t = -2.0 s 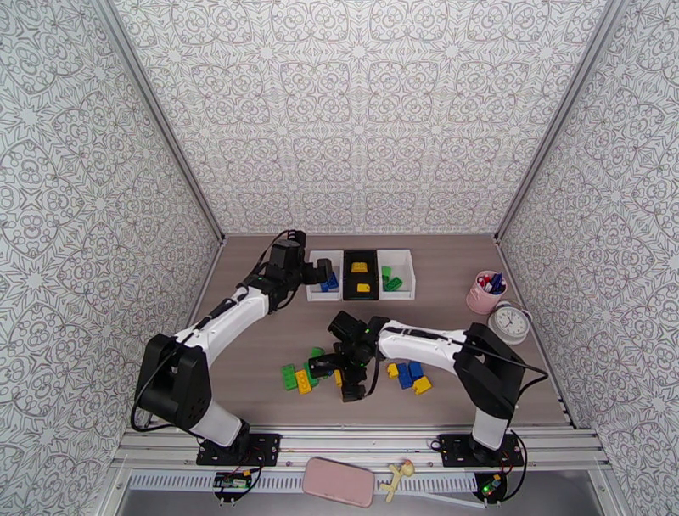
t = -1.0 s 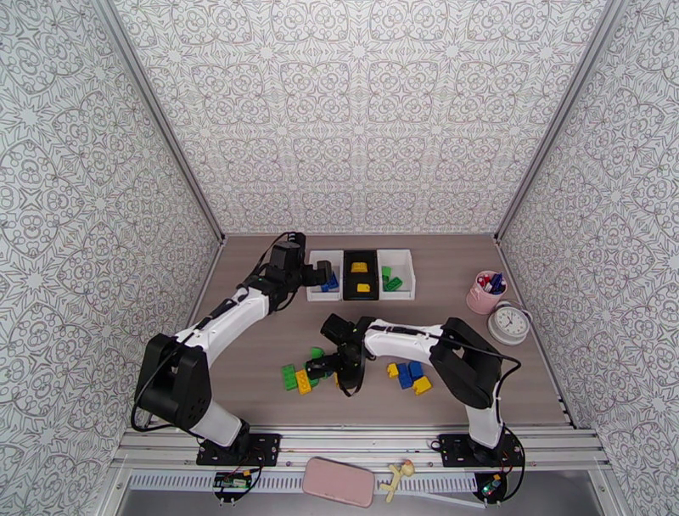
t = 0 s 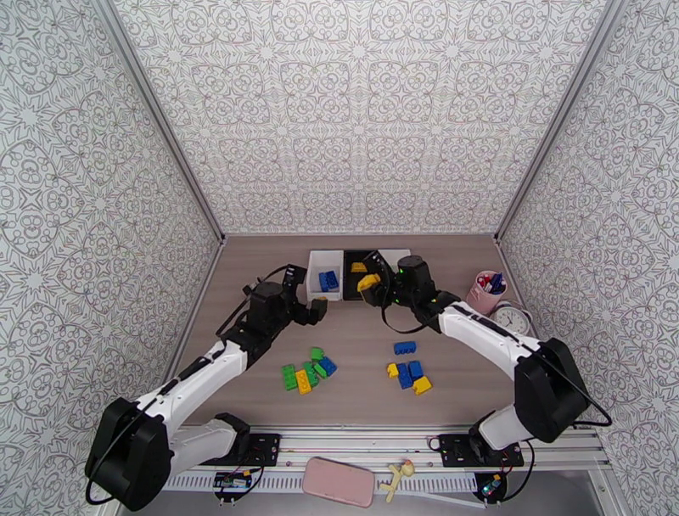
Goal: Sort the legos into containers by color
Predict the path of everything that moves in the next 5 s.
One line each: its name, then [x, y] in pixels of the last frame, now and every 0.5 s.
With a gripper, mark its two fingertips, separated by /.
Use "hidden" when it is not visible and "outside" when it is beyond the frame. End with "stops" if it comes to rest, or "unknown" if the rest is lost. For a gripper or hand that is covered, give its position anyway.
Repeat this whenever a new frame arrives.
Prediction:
yellow lego brick: [368, 282] [361, 265] [361, 262] [368, 276] hidden hidden hidden hidden hidden [369, 279] [369, 279]
long green lego brick: [290, 377] [290, 377] [290, 377] [290, 377] [290, 377] [290, 377] [290, 376] [290, 374] [290, 372] [313, 321] [354, 277]
left gripper: [323, 299]/[298, 283] [335, 314]/[313, 286] [335, 317]/[313, 288] [318, 317]/[293, 305] [307, 345]/[279, 340] [300, 368]/[277, 367] [298, 372]/[279, 373] [297, 370]/[281, 370] [296, 367]/[282, 368] [318, 316]/[306, 316] [358, 272]/[347, 272]
right gripper: [361, 289]/[377, 277] [354, 269]/[369, 261] [353, 264]/[368, 257] [350, 266]/[372, 252] [345, 288]/[360, 261] [345, 303]/[354, 269] [346, 305]/[355, 271] [347, 305]/[356, 271] [348, 306]/[356, 272] [362, 299]/[376, 268] [380, 295]/[402, 267]

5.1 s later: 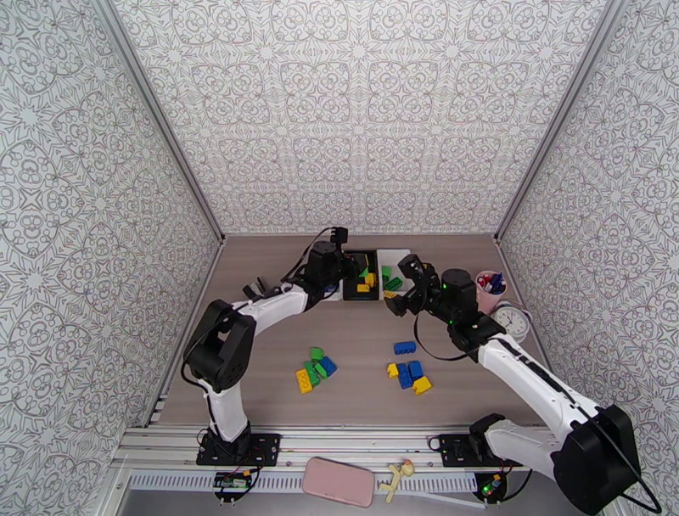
long green lego brick: [363, 269] [382, 256] [392, 261] [399, 269] stops
left gripper: [367, 263]/[355, 263] [386, 251]/[374, 251] [386, 249]/[370, 246] [381, 249]/[360, 244] [367, 292]/[343, 273] [366, 342]/[355, 304] [364, 348]/[355, 309] [362, 350]/[353, 311] [350, 352]/[338, 313] [331, 347]/[310, 314] [323, 334]/[297, 308]
right gripper: [384, 294]/[407, 268] [388, 297]/[412, 272] [395, 297]/[420, 279] [403, 297]/[429, 286] [405, 315]/[432, 311] [392, 343]/[418, 341] [392, 349]/[415, 346] [391, 343]/[412, 340] [373, 316]/[394, 313] [336, 272]/[355, 269] [324, 269]/[344, 265]

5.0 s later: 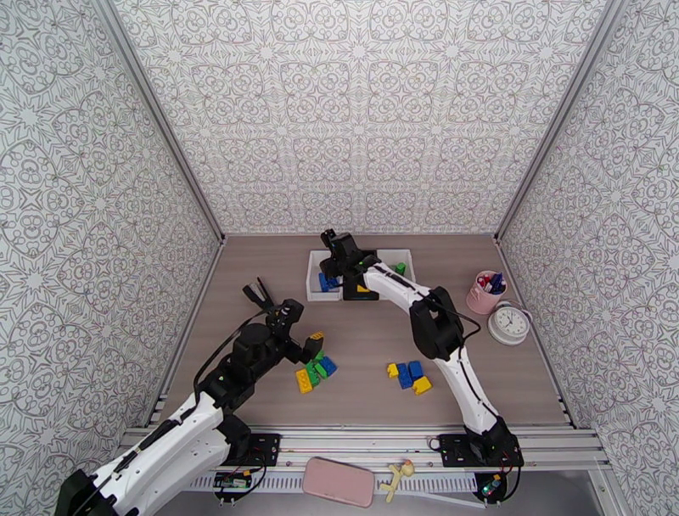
rounded green lego brick: [317, 354] [317, 354] [317, 354] [317, 354] hidden hidden hidden hidden [333, 316] hidden hidden
left gripper: [323, 334]/[297, 308] [316, 328]/[287, 311] [295, 323]/[268, 308] [278, 319]/[252, 306] [277, 319]/[252, 306] [276, 319]/[251, 306] [277, 319]/[251, 305] [284, 317]/[257, 303] [291, 315]/[262, 300] [327, 324]/[304, 297] [344, 328]/[325, 296]
right gripper: [324, 269]/[344, 265] [324, 273]/[345, 259] [318, 314]/[329, 290] [314, 348]/[317, 317] [315, 351]/[318, 327] [316, 354]/[318, 337] [318, 354]/[320, 342] [325, 338]/[328, 326] [331, 322]/[335, 310] [377, 285]/[388, 280] [393, 268]/[408, 265]

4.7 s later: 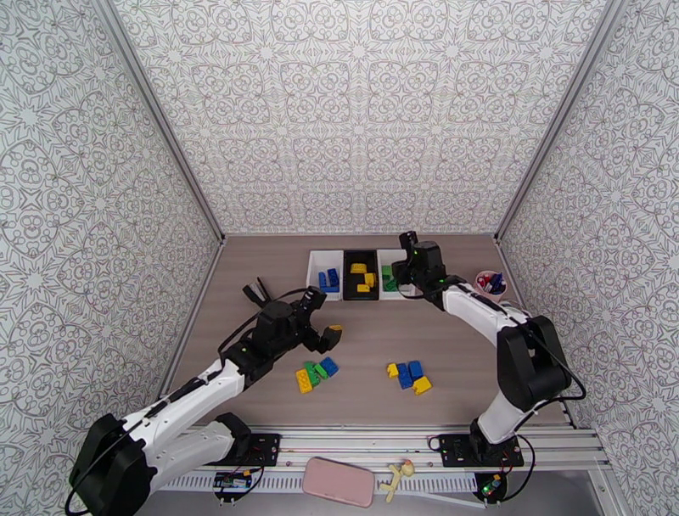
small yellow lego brick: [393, 371] [393, 371] [393, 371] [393, 371] [393, 371] [393, 371] [392, 371] [392, 367] hidden hidden [358, 280]
left gripper: [342, 327]/[321, 295] [346, 329]/[327, 296] [346, 345]/[331, 309] [346, 361]/[335, 320] [346, 376]/[339, 331] [345, 383]/[340, 336] [344, 384]/[339, 336] [343, 379]/[337, 332] [345, 367]/[333, 324] [345, 362]/[331, 321] [346, 357]/[329, 318]
right gripper: [396, 271]/[408, 269] [390, 265]/[407, 263] [393, 272]/[413, 268] [388, 312]/[409, 308] [384, 353]/[405, 348] [383, 371]/[401, 366] [385, 372]/[399, 368] [382, 355]/[394, 351] [368, 300]/[381, 296] [369, 292]/[385, 288] [370, 284]/[388, 281]

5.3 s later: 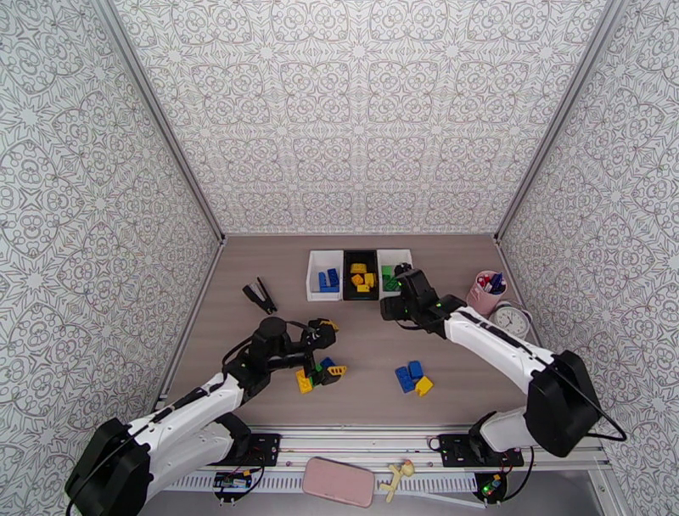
square blue lego brick: [416, 369] [416, 369] [416, 369] hidden hidden hidden hidden hidden hidden [321, 267] [318, 267]
left gripper: [347, 369]/[338, 327] [346, 380]/[343, 336] [346, 380]/[342, 337] [347, 378]/[341, 333] [348, 375]/[340, 330] [347, 367]/[331, 326] [343, 349]/[320, 320] [331, 341]/[304, 316] [325, 337]/[296, 317] [317, 338]/[287, 332] [318, 354]/[296, 353]
right gripper: [384, 309]/[403, 306] [403, 350]/[423, 347] [406, 364]/[425, 361] [407, 360]/[424, 358] [408, 356]/[423, 354] [393, 322]/[406, 320] [361, 292]/[373, 290] [329, 273]/[342, 270] [320, 266]/[335, 263] [328, 273]/[347, 262] [346, 293]/[361, 271]

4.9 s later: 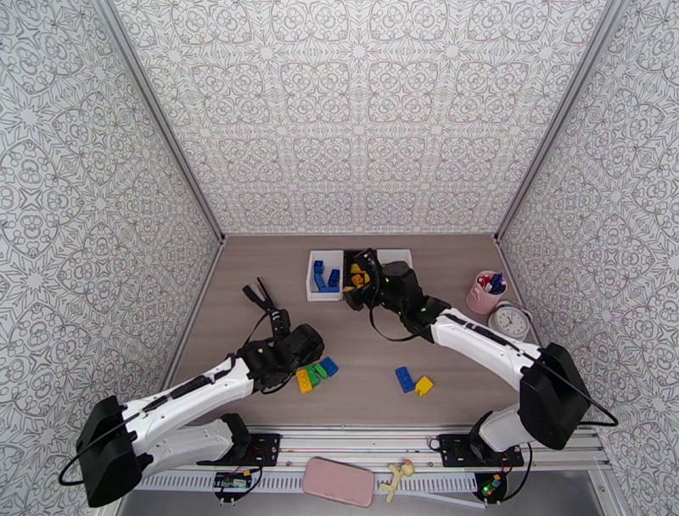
dark green lego brick: [311, 374] [311, 374] [311, 374] [312, 368] [314, 363] hidden hidden hidden hidden hidden [394, 274]
left gripper: [318, 351]/[295, 349] [318, 364]/[300, 367] [317, 368]/[304, 372] [318, 363]/[306, 366] [319, 358]/[307, 361] [342, 328]/[330, 330] [370, 291]/[359, 292] [398, 255]/[387, 254] [395, 271]/[382, 261] [392, 287]/[377, 269] [389, 304]/[372, 276]
right gripper: [345, 291]/[360, 270] [352, 302]/[368, 276] [354, 305]/[369, 279] [357, 304]/[373, 279] [359, 304]/[376, 278] [374, 306]/[394, 285] [391, 310]/[415, 293] [408, 313]/[436, 302] [414, 321]/[443, 312] [420, 329]/[450, 322] [425, 337]/[456, 332]

